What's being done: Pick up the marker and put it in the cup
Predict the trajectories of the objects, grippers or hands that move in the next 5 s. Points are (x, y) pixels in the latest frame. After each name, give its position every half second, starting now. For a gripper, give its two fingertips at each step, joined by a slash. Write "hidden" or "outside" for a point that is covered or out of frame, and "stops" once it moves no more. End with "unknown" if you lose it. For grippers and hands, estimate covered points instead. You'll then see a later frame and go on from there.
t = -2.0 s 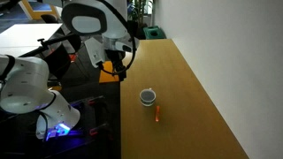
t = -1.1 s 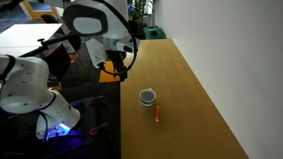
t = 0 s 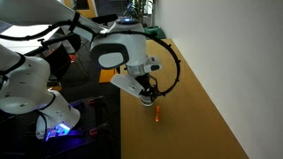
gripper: (153, 100)/(139, 92) (159, 105)/(143, 102) (159, 106)/(143, 103) (158, 105)/(143, 103) (162, 109)/(148, 106) (165, 112)/(152, 109) (162, 111)/(149, 109) (161, 111)/(149, 109) (160, 110)/(148, 108) (162, 110)/(150, 108) (163, 111)/(151, 110)

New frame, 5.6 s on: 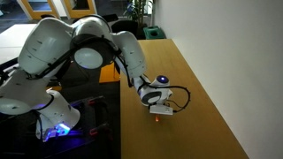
orange marker: (157, 114) (158, 114) (158, 115) (159, 115) (161, 115) (161, 107) (161, 97) (158, 93) (155, 90) (151, 88) (147, 88)
gripper: (164, 112)/(153, 112) (162, 113)/(154, 113) (160, 113)/(158, 113) (160, 115)/(158, 114) (163, 115)/(160, 115) (163, 107)/(161, 107) (163, 100)/(160, 100) (161, 95)/(158, 95) (158, 90)/(156, 90) (152, 86)/(150, 86) (147, 86)/(145, 87)

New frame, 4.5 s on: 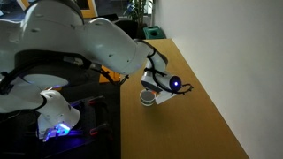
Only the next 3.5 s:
orange marker: (151, 87) (147, 88) (147, 89) (148, 91) (149, 92) (148, 92) (147, 94) (146, 96)
gripper: (151, 85)/(149, 86) (147, 86)/(145, 87) (147, 89)/(145, 90) (148, 89)/(146, 90) (149, 91)/(147, 92) (150, 91)/(146, 93) (155, 89)/(146, 93) (156, 88)/(146, 93)

